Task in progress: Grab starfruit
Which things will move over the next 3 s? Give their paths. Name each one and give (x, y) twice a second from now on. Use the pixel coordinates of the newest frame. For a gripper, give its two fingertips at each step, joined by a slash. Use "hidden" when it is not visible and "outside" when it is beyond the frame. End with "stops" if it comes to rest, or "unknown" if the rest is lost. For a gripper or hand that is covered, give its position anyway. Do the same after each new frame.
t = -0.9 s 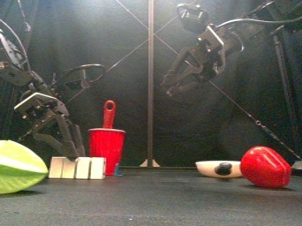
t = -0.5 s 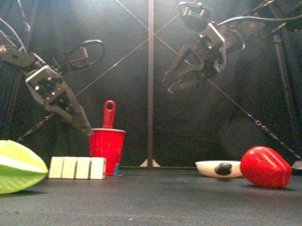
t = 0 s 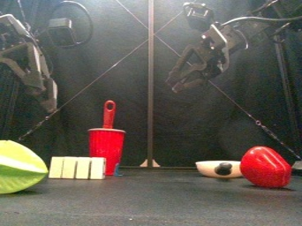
green starfruit: (12, 167) (12, 167) (10, 164) (15, 164) (26, 167) (36, 168) (40, 168)
left gripper: (50, 113)/(55, 110) outside (0, 159)/(9, 149) (0, 162)/(18, 152) (0, 166)/(32, 156) (6, 169)/(45, 158) (13, 168)/(56, 158)

